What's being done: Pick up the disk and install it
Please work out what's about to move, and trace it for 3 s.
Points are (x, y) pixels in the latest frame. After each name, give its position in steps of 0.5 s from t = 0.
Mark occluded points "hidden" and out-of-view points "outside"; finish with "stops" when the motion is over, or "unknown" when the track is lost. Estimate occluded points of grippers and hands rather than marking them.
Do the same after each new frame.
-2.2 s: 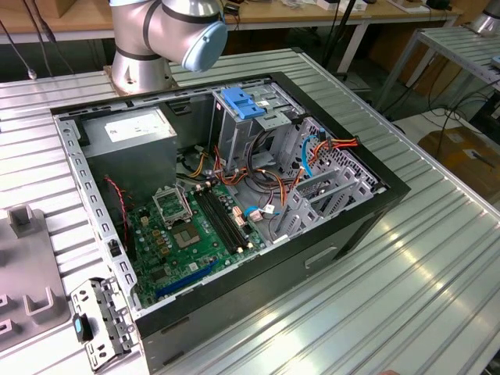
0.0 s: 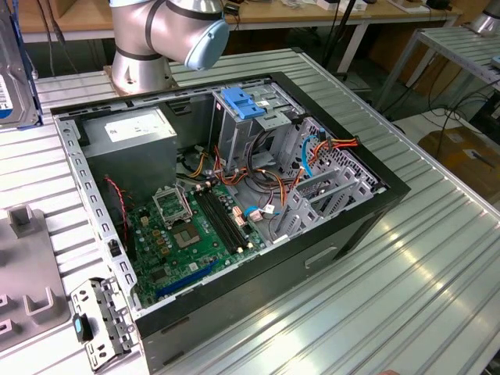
hard disk in blue caddy: (2, 67) (7, 65) (14, 63) (23, 62) (32, 61) (38, 61) (41, 61)

